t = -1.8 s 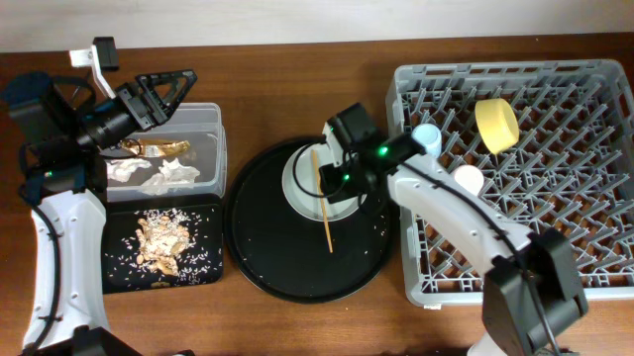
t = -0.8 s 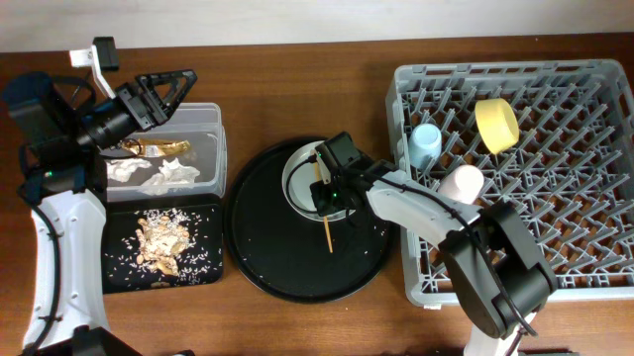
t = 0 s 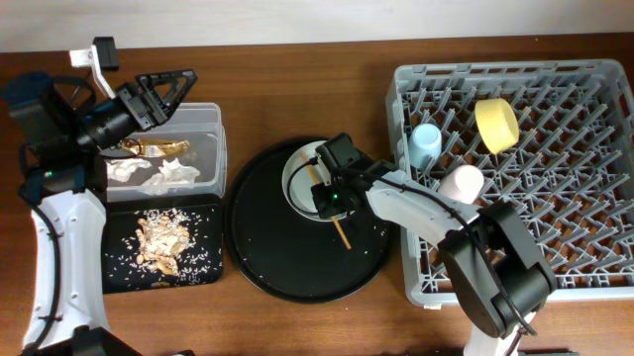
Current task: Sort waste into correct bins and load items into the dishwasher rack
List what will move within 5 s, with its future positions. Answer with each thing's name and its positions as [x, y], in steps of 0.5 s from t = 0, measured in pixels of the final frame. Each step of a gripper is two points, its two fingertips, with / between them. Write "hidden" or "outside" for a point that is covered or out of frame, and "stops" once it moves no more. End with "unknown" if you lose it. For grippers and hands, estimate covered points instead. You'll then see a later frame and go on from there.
wooden chopstick: [327, 201] [331, 199] [360, 200] [404, 204] [429, 209] [425, 215] [421, 220] [419, 224] stops
robot's right gripper: [321, 201]/[324, 200] [322, 199]/[324, 198] [387, 180]/[387, 180] [426, 200]/[427, 200] [426, 200]/[427, 200] [422, 193]/[425, 193] [420, 193]/[427, 193] [385, 188]/[400, 189] [297, 197]/[319, 187] [277, 213]/[297, 202] [290, 211]/[297, 207]

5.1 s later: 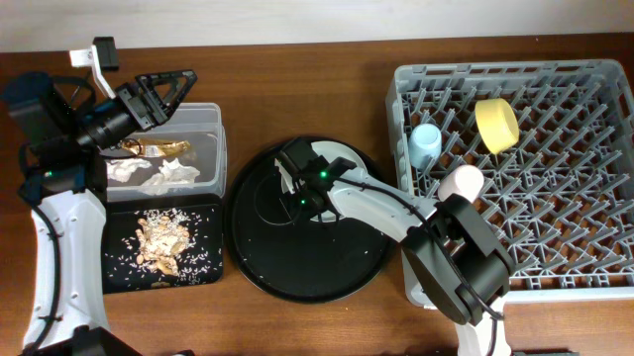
small white plate: [327, 182] [332, 183] [363, 181] [482, 166] [521, 167] [520, 166] [528, 172] stops
robot's right gripper: [291, 211]/[298, 207] [295, 206]/[295, 205] [310, 189]/[311, 189] [455, 152]/[456, 152] [510, 154]/[510, 154] [510, 153]/[510, 153] [524, 154]/[531, 156] [517, 150]/[541, 157] [517, 144]/[547, 149] [506, 109]/[524, 110] [364, 152]/[393, 131]

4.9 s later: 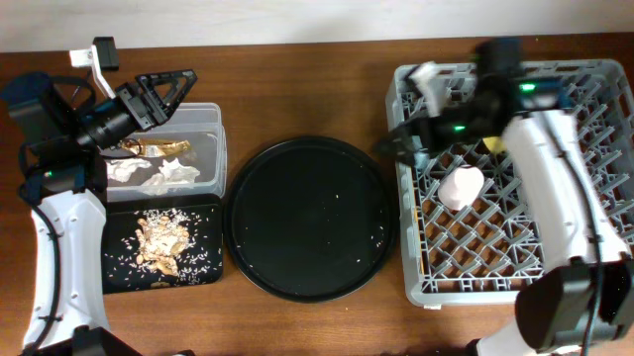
robot's right gripper: [373, 149]/[399, 129] [351, 161]/[388, 140] [351, 161]/[389, 139] [352, 160]/[390, 138] [424, 169]/[485, 128] [462, 246]/[530, 219] [435, 216]/[493, 197] [428, 221]/[480, 207] [439, 218]/[491, 213] stops

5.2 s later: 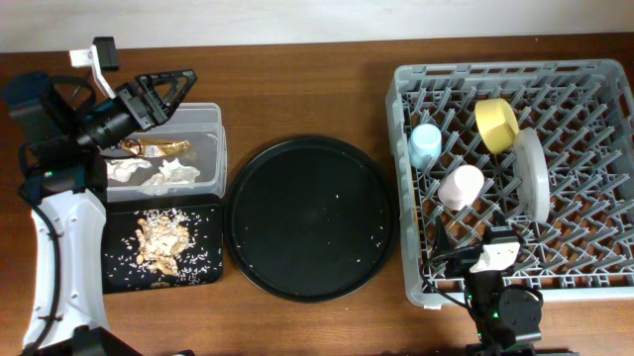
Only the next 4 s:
robot's left gripper: [179, 82]/[194, 75] [204, 77]/[223, 84] [236, 104]/[274, 138] [175, 177]/[232, 190] [178, 208]/[231, 217] [168, 226]/[221, 226] stops

